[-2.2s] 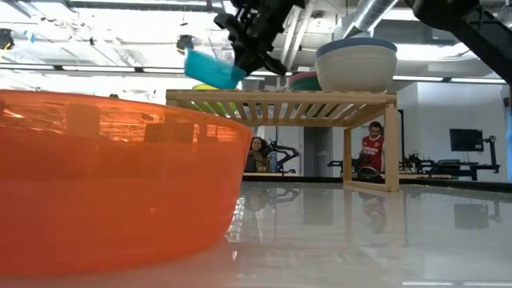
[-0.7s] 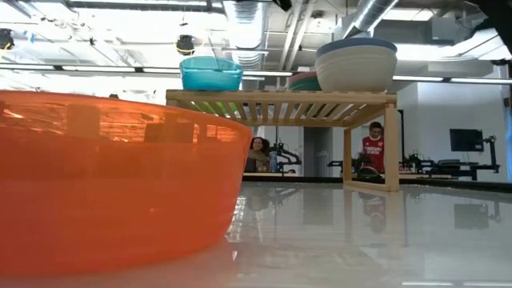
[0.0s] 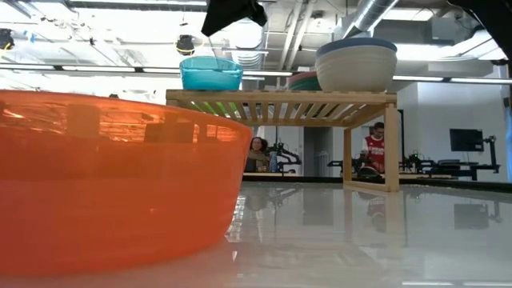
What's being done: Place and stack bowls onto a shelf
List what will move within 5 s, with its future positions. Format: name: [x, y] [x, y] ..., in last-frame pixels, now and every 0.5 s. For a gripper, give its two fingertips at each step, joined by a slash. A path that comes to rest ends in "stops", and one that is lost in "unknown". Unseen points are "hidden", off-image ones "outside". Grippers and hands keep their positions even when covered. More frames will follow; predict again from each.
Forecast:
pink bowl: hidden hidden hidden hidden hidden hidden hidden hidden hidden [175, 3] [193, 6]
robot's left gripper: outside outside outside outside [54, 50]/[27, 30] outside outside outside [145, 16]/[145, 16] outside outside
robot's right gripper: [205, 39]/[205, 39] [208, 62]/[208, 62] [213, 73]/[213, 73] outside outside outside outside outside outside outside outside

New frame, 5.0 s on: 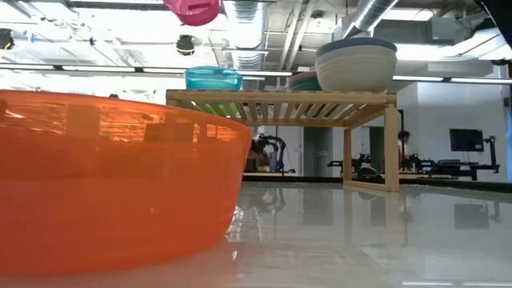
pink bowl: [193, 6] [202, 2] [206, 0] [210, 6] [220, 19] [228, 35] [224, 56] [223, 64] [222, 66] hidden hidden
robot's right gripper: outside outside outside outside [238, 26]/[238, 26] [237, 55]/[238, 56] [237, 73]/[237, 74] [238, 81]/[238, 81] [237, 80]/[238, 81] [234, 77]/[237, 80] [260, 9]/[262, 15]

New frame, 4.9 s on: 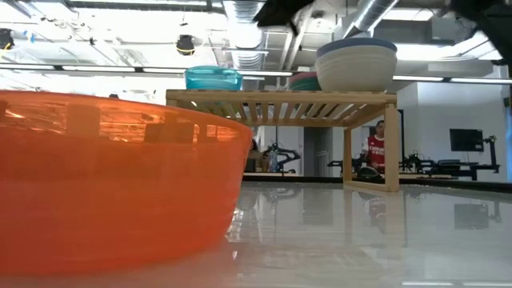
orange translucent bowl: [104, 181] [104, 181] [104, 181] [104, 181] [104, 181] [104, 181] hidden hidden hidden [213, 27] [219, 42]
robot's left gripper: outside outside outside [87, 10]/outside [82, 17]/outside [91, 13]/outside [91, 13]/outside [91, 13]/outside [97, 20]/[90, 1] [100, 25]/[100, 8] [103, 27]/[106, 11]
robot's right gripper: [248, 28]/[251, 33] outside outside outside [195, 110]/[236, 132] [213, 170]/[244, 177] [235, 210]/[236, 210] outside outside [232, 25]/[232, 25] [235, 65]/[235, 65]

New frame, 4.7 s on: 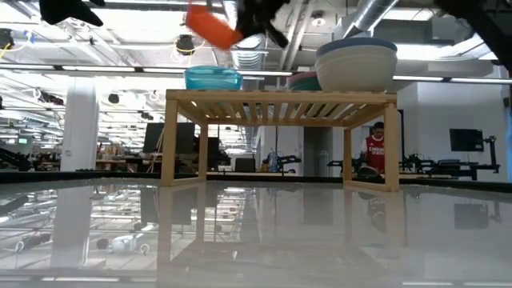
orange translucent bowl: [213, 27] [223, 52] [223, 53] [223, 53] [214, 73] stops
robot's left gripper: [103, 26]/[105, 9] [104, 28]/[109, 12] [108, 26]/[114, 10] [108, 26]/[114, 11] [108, 26]/[113, 11] [125, 4]/outside outside outside outside [97, 15]/outside [100, 24]/[86, 1]
robot's right gripper: [229, 45]/[229, 45] [239, 69]/[239, 69] [238, 70]/[239, 70] [237, 69]/[238, 70] [230, 64]/[235, 67] outside/[241, 3] outside outside outside/[376, 6] [390, 32]/[384, 44] [394, 47]/[389, 57]

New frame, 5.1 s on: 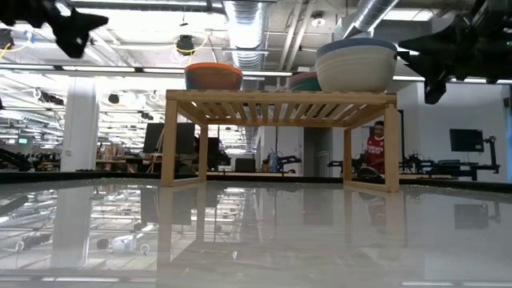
robot's left gripper: [106, 20]/outside [115, 71]/[90, 53] [134, 100]/[127, 84] stops
robot's right gripper: [394, 50]/[389, 61] [394, 94]/[391, 103] stops

